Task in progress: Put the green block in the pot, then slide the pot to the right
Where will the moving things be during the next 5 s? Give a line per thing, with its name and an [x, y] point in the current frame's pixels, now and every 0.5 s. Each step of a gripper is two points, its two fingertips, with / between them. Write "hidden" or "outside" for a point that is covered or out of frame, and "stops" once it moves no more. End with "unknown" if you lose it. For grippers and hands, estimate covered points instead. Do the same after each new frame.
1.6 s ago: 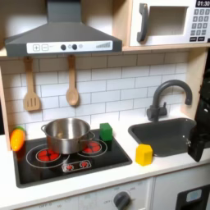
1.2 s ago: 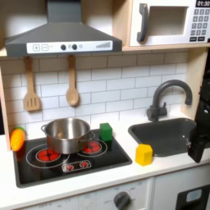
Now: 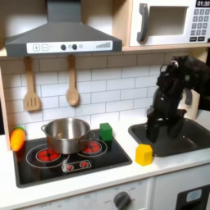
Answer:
gripper: [153, 148]/[170, 144] [140, 140]/[156, 136] [127, 132]/[143, 129] [116, 129]/[132, 126] [108, 128]/[124, 125] [103, 126]/[117, 124] [99, 127]/[113, 124] [102, 128]/[117, 126] [100, 132]/[114, 129] [99, 137]/[114, 134] [99, 139]/[113, 136]

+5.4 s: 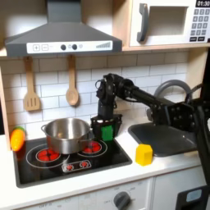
green block: [106, 132] [108, 133] [109, 131] [107, 124] [106, 118] [95, 114] [78, 114] [72, 124] [65, 134] [62, 138] [62, 138]
gripper: [96, 139]/[110, 136] [100, 139]/[108, 137] [102, 141]/[110, 139] [105, 132]/[113, 131] [101, 124]/[109, 123] [83, 118]/[92, 116] [68, 117]/[76, 116] [60, 119]/[70, 118] [56, 121]/[73, 118] [58, 126]/[74, 123] [60, 134]/[76, 130]

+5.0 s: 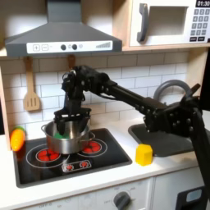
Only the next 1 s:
green block: [62, 138] [68, 139] [78, 140]
steel pot: [68, 136] [74, 137] [84, 137]
gripper: [60, 134]/[76, 130] [70, 138]/[87, 135] [83, 137]/[99, 135]

